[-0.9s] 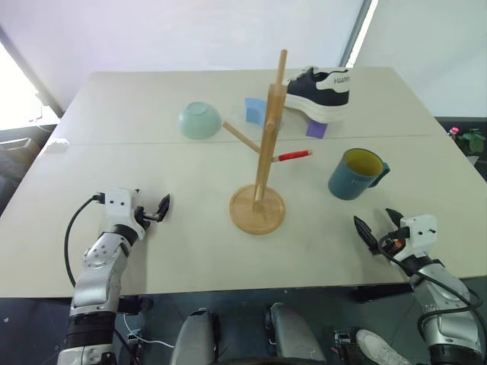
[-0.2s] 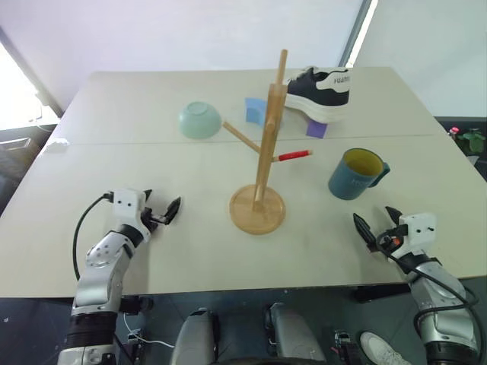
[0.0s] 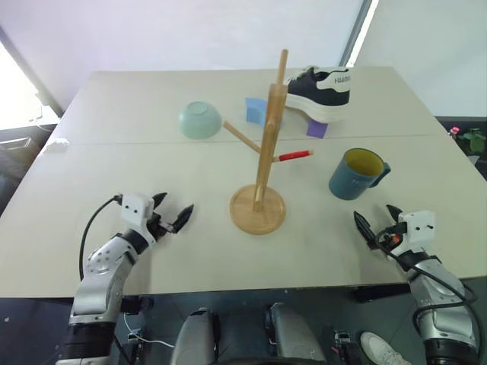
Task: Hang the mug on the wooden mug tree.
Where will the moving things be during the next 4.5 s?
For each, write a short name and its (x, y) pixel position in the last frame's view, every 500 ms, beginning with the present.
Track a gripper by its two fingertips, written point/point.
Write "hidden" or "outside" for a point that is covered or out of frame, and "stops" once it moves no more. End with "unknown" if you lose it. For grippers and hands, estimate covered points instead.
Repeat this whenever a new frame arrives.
teal mug with yellow interior: (357, 173) (357, 173) (357, 173) (356, 173) (356, 173) (348, 176) (326, 180) (308, 181) (300, 181) (295, 183)
left gripper: (167, 192)/(194, 204) (215, 215)/(231, 244) (218, 216)/(235, 246) (218, 216)/(235, 246) (218, 216)/(235, 246) (218, 213)/(234, 243) (217, 205)/(233, 235) (217, 199)/(233, 229) (221, 184)/(235, 217) (222, 178)/(237, 212)
right gripper: (354, 211)/(386, 205) (376, 189)/(412, 185) (372, 179)/(406, 171) (372, 177)/(395, 171) (373, 175)/(384, 171) (363, 172)/(369, 168) (337, 160)/(341, 155) (317, 152)/(319, 145) (308, 154)/(310, 147) (299, 157)/(303, 134)

